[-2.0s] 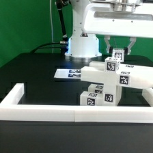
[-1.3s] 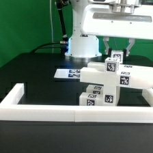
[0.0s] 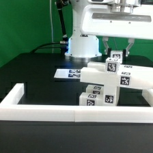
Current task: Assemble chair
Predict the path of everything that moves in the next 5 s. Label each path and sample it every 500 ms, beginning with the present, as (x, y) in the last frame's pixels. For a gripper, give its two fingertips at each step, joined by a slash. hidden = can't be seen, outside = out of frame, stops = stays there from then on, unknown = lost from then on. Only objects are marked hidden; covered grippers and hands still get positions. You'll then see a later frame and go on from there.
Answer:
gripper: (111, 54)/(122, 55) (112, 54)/(123, 55) (114, 54)/(123, 56) (114, 54)/(124, 56) (109, 54)/(131, 56) (106, 54)/(131, 56) (105, 54)/(130, 56) (106, 55)/(130, 57) (112, 56)/(123, 56) stops

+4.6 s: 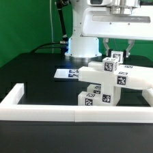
white tagged cube nut: (117, 57) (118, 57) (119, 58) (119, 58) (119, 58) (119, 58) (119, 58) (120, 58) (120, 58) (122, 58) (123, 58)
gripper: (112, 56)/(123, 56) (113, 55)/(123, 57) (116, 56)/(123, 57) (115, 55)/(129, 57) (109, 55)/(133, 57) (107, 56)/(132, 57) (108, 55)/(129, 56) (113, 55)/(124, 56) (113, 55)/(124, 56) (115, 55)/(125, 56) (111, 54)/(131, 54)

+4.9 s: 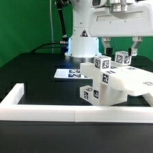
gripper: (112, 54)/(129, 55) (111, 51)/(131, 50) (111, 52)/(133, 51) (113, 52)/(138, 51) (112, 52)/(137, 51) (113, 52)/(135, 52) (112, 55)/(134, 55) (115, 55)/(132, 56) (118, 56)/(129, 56) stops

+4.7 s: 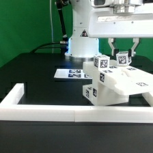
white tagged cube nut: (124, 59) (124, 59) (125, 59) (125, 59) (125, 59) (125, 59) (125, 59) (125, 59) (126, 59) stops
gripper: (118, 55)/(129, 56) (120, 55)/(129, 56) (116, 55)/(136, 56) (115, 55)/(140, 56) (114, 55)/(138, 56) (120, 55)/(131, 56) (120, 55)/(131, 56) (120, 55)/(131, 56) (122, 55)/(131, 56) (120, 55)/(135, 55) (116, 53)/(141, 53)

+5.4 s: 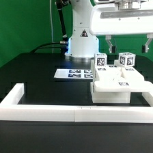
gripper: (116, 52)/(142, 52) (116, 51)/(141, 51) (116, 52)/(141, 52) (115, 53)/(140, 52) (117, 54)/(137, 52) (116, 56)/(137, 53) (122, 55)/(131, 54) (121, 54)/(132, 55) (121, 54)/(132, 55) (123, 54)/(131, 55) (125, 53)/(131, 56)

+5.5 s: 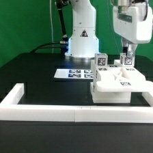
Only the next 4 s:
gripper: (127, 54)/(130, 56) (126, 53)/(133, 58) (122, 54)/(142, 57) (120, 54)/(144, 57) (117, 55)/(143, 56) (121, 55)/(138, 56) (124, 55)/(135, 56) (124, 55)/(135, 56) (125, 55)/(134, 56)

